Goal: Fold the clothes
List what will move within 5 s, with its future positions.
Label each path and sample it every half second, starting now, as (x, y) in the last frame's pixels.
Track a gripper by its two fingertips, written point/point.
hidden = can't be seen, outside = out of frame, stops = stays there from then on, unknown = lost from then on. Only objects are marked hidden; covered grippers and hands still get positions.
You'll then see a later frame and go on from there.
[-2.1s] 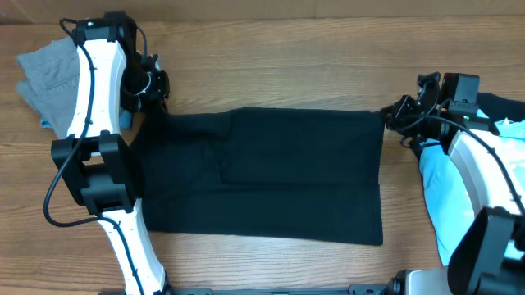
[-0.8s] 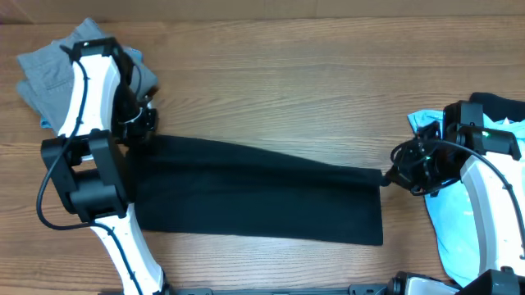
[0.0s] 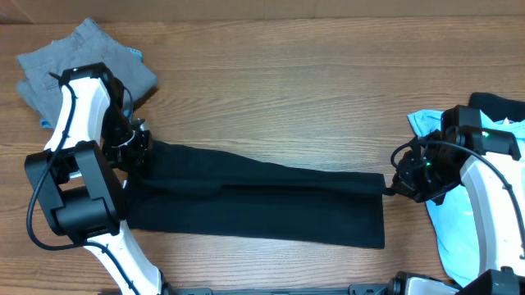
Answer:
black shirt: (248, 197) (248, 197) (248, 197) (248, 197) (248, 197) (248, 197) (248, 197) (248, 197) (259, 192) stops
robot's left gripper: (144, 176)/(144, 176) (140, 178)/(140, 178) (133, 180)/(146, 177) (133, 177)/(146, 174) stops
robot's right gripper: (393, 190)/(393, 190) (387, 205)/(388, 206) (380, 195)/(388, 203) (377, 194)/(387, 204) (368, 226)/(376, 236) (362, 234)/(368, 243) (361, 235)/(366, 242) (368, 217)/(368, 218) (380, 136)/(380, 136) (377, 140)/(377, 140) (383, 180)/(384, 180)

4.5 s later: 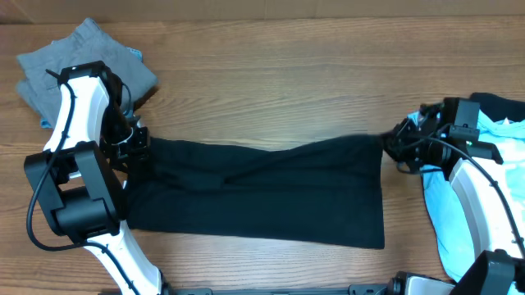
robot's left gripper: (135, 175)/(148, 171) (135, 175)/(148, 171) (135, 176)/(147, 172) (137, 174)/(148, 171) (145, 152)/(162, 148) (159, 178)/(174, 175) (169, 173)/(171, 172) (161, 170)/(174, 167) (157, 171)/(172, 169) (161, 168)/(172, 166) (166, 179)/(167, 179)
robot's right gripper: (377, 140)/(377, 140) (383, 180)/(384, 180) (383, 207)/(385, 209) (376, 195)/(388, 206) (369, 181)/(381, 193) stops

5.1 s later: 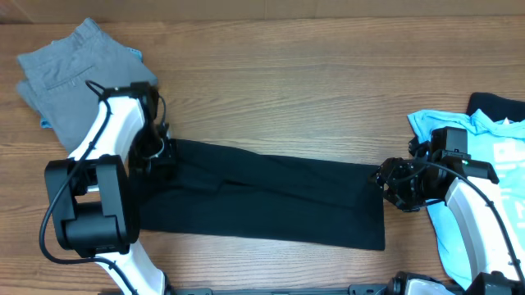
robot's left gripper: (165, 178)/(165, 178) (167, 172)/(167, 171) (158, 180)/(160, 179) (145, 198)/(162, 195) (149, 175)/(162, 172) (144, 205)/(165, 200) (161, 214)/(161, 214) (155, 203)/(155, 203) (167, 207)/(168, 207) (171, 211)/(179, 210) (167, 196)/(182, 194)

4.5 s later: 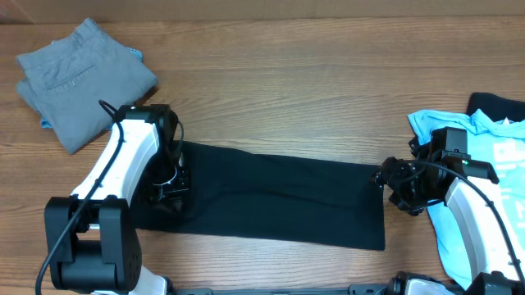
robot's left gripper: (171, 211)/(179, 210) (167, 196)/(182, 194) (166, 180)/(186, 178) (157, 175)/(172, 172) (164, 181)/(179, 177) (169, 191)/(182, 188) (167, 193)/(177, 190) (165, 193)/(177, 190) (165, 193)/(177, 190) (159, 194)/(177, 190) (163, 196)/(174, 194)
robot's right gripper: (369, 180)/(390, 198) (369, 179)/(391, 198) (368, 179)/(392, 198) (372, 175)/(391, 191) (374, 185)/(389, 199) (378, 177)/(378, 177) (378, 171)/(387, 178) (377, 188)/(381, 192) (383, 194)/(383, 194) (382, 191)/(403, 208) (383, 172)/(395, 183)

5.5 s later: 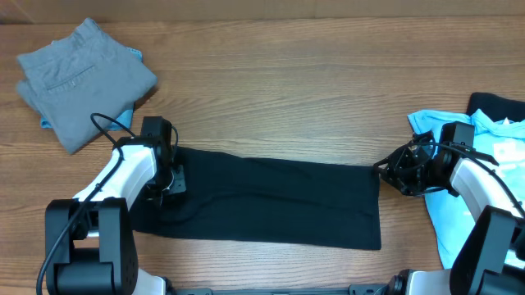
black shirt: (246, 199) (246, 199) (246, 199) (246, 199) (246, 199) (246, 199) (246, 199) (252, 198) (273, 193) (266, 192) (259, 192)
robot's left gripper: (167, 197)/(168, 197) (160, 199)/(171, 197) (162, 197)/(168, 196) (157, 198)/(167, 196) (149, 170)/(163, 168) (141, 147)/(161, 144) (143, 147)/(162, 143) (144, 146)/(163, 143) (132, 145)/(151, 140) stops
robot's right gripper: (373, 168)/(380, 175) (372, 169)/(380, 176) (376, 169)/(376, 169) (380, 169)/(386, 175) (375, 182)/(389, 196) (369, 193)/(387, 209) (357, 194)/(368, 205) (365, 205)/(366, 205) (408, 163)/(408, 163) (352, 145)/(352, 145) (291, 172)/(292, 172)

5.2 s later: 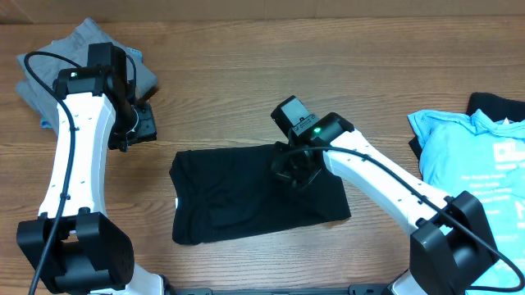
black shirt: (256, 192) (257, 192) (258, 191) (258, 191) (258, 191) (258, 191) (258, 191) (258, 191) (258, 191) (248, 180) (248, 180)
robot's left gripper: (130, 144)/(149, 138) (130, 144)/(150, 138) (130, 142)/(150, 136) (132, 142)/(151, 137) (132, 141)/(151, 136) (132, 141)/(151, 136) (132, 141)/(151, 136) (133, 144)/(151, 139) (131, 142)/(153, 136) (134, 143)/(160, 135) (154, 172)/(181, 162)
robot's right gripper: (280, 177)/(281, 177) (286, 167)/(299, 171) (301, 176)/(303, 177) (291, 219)/(291, 219) (297, 183)/(298, 183) (281, 222)/(282, 222) (276, 192)/(277, 193) (263, 144)/(264, 144) (272, 162)/(272, 162) (259, 146)/(260, 147) (280, 153)/(283, 155)

